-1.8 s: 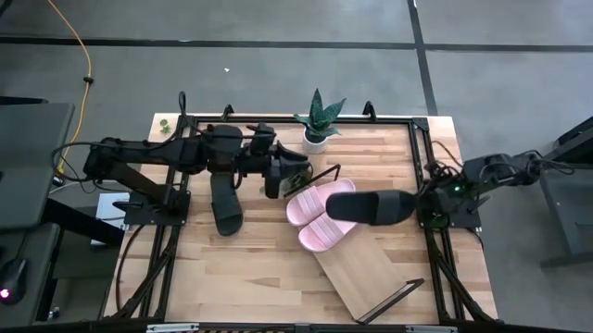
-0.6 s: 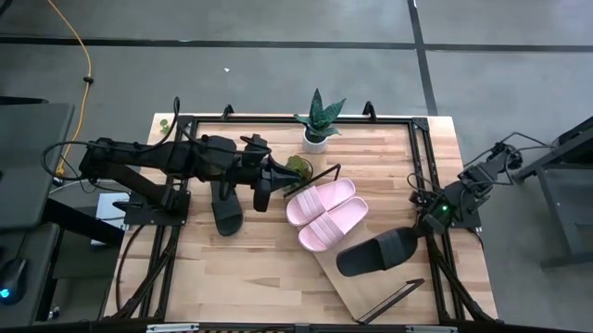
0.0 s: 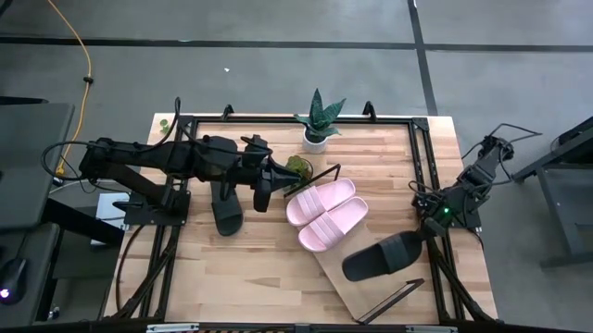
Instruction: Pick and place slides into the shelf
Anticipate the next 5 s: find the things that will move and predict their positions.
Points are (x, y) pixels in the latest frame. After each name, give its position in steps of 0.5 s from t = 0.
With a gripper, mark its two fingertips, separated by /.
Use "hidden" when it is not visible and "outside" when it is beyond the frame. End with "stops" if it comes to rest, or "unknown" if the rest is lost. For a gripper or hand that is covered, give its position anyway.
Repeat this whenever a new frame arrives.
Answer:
black slide sandal: (383, 256) (384, 262) (383, 266) (380, 268) (377, 270) (378, 275) (380, 277) (379, 277) (377, 280) stops
robot's right gripper: (412, 243)/(412, 242) (412, 247)/(412, 246) (411, 252)/(411, 251) (409, 252)/(409, 252) (407, 251)/(407, 251) (404, 258)/(404, 258) (406, 259)/(406, 259) (405, 260)/(405, 260) stops

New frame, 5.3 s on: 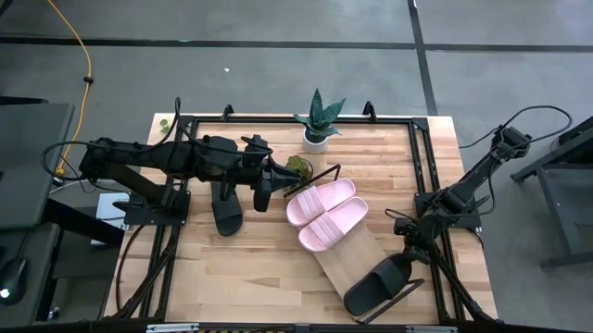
robot's left gripper: (298, 175)/(299, 179) (298, 175)/(299, 179) (298, 175)/(299, 179) (298, 175)/(299, 179) (298, 175)/(299, 179) (298, 178)/(298, 182) (297, 178)/(298, 182) (296, 180)/(297, 184) (296, 181)/(297, 185) (278, 199)/(278, 203) (247, 187)/(249, 191)
robot's right gripper: (402, 264)/(402, 264) (402, 263)/(402, 263) (402, 264)/(402, 263) (402, 264)/(402, 260) (396, 262)/(396, 256) (398, 264)/(399, 259) (395, 261)/(396, 256) (398, 262)/(399, 257) (390, 254)/(392, 248) (379, 241)/(379, 237) (377, 234)/(376, 231)

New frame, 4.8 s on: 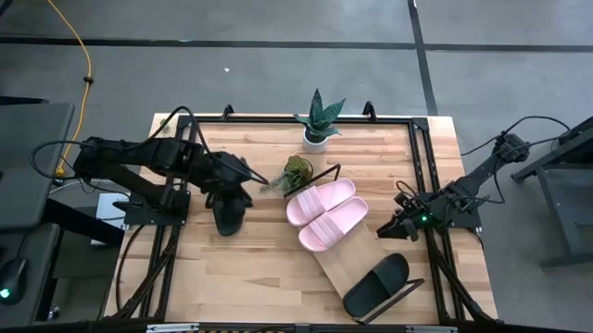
black slide sandal: (226, 203) (226, 203) (226, 203) (226, 203) (226, 203) (226, 205) (227, 206) (229, 209) (227, 209) (231, 193) (235, 173)
robot's left gripper: (252, 200)/(253, 204) (247, 169)/(249, 173) (234, 178)/(236, 181) (223, 188)/(228, 194) (221, 195)/(228, 203) (223, 202)/(228, 209) (228, 208)/(232, 212) (230, 210)/(230, 210) (230, 211)/(230, 211) (233, 200)/(234, 200) (235, 177)/(235, 177)
robot's right gripper: (378, 236)/(377, 233) (376, 230)/(375, 227) (375, 227)/(374, 225) (374, 223)/(373, 222) stops

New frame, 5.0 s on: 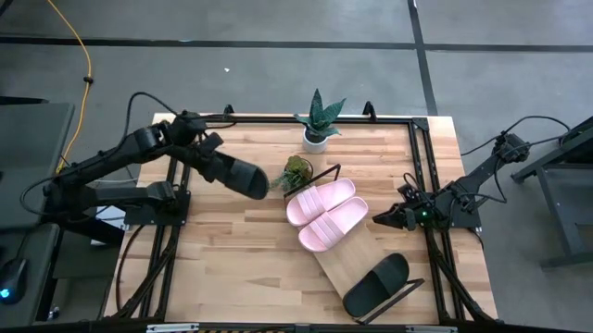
black slide sandal: (235, 173) (249, 170) (278, 185) (305, 194) (324, 200) (331, 202) (332, 202) (336, 196) (359, 213) (366, 230) (362, 247)
robot's left gripper: (235, 177)/(235, 177) (248, 174)/(248, 174) (274, 189)/(274, 189) (301, 203)/(301, 204) (326, 205)/(326, 205) (332, 209)/(333, 209) (332, 208)/(332, 209) (331, 208)/(334, 213) (328, 208)/(332, 216) (317, 200)/(321, 209) (317, 200)/(320, 209)
robot's right gripper: (374, 221)/(373, 219) (375, 219)/(373, 217) (377, 211)/(374, 210) (379, 205)/(376, 203) (378, 199)/(376, 193) (366, 211)/(365, 202) (361, 209)/(360, 204) (365, 199)/(365, 198) (387, 198)/(387, 198) (398, 220)/(399, 219) (393, 241)/(393, 241)

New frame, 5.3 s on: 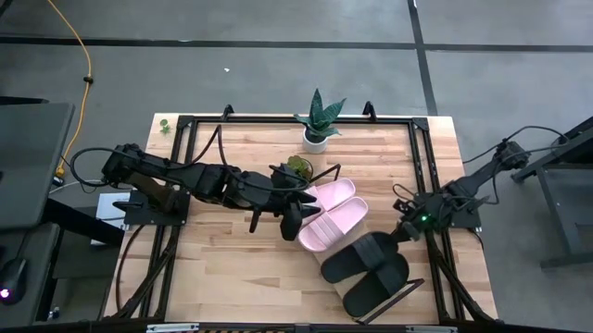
robot's right gripper: (386, 243)/(386, 243) (385, 242)/(385, 242) (382, 241)/(382, 241) (381, 241)/(382, 240) (377, 234)/(379, 232) (374, 225)/(376, 224) (374, 221)/(377, 219) (374, 218)/(377, 217) (376, 226)/(378, 224) (379, 232)/(380, 231) (380, 236)/(381, 236)

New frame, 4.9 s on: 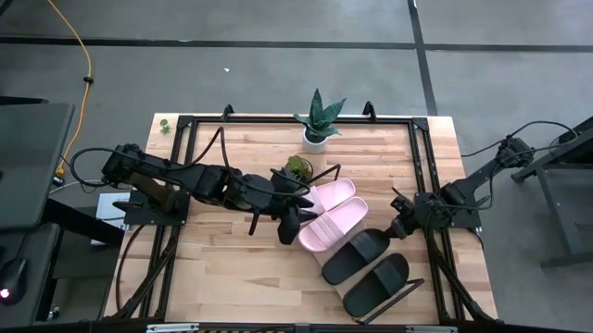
robot's left gripper: (314, 206)/(317, 215) (314, 207)/(317, 216) (314, 207)/(317, 216) (312, 208)/(315, 217) (312, 208)/(315, 218) (312, 208)/(315, 217) (311, 208)/(314, 218) (306, 193)/(307, 203) (283, 180)/(283, 181) (243, 159)/(243, 159) (240, 169)/(240, 169)
robot's right gripper: (381, 236)/(381, 236) (379, 234)/(381, 232) (374, 221)/(377, 220) (374, 218)/(377, 216) (375, 223)/(379, 221) (377, 227)/(380, 224) (381, 207)/(384, 204) (416, 168)/(415, 167) (400, 170)/(400, 169) (389, 141)/(389, 141) (363, 156)/(363, 156)

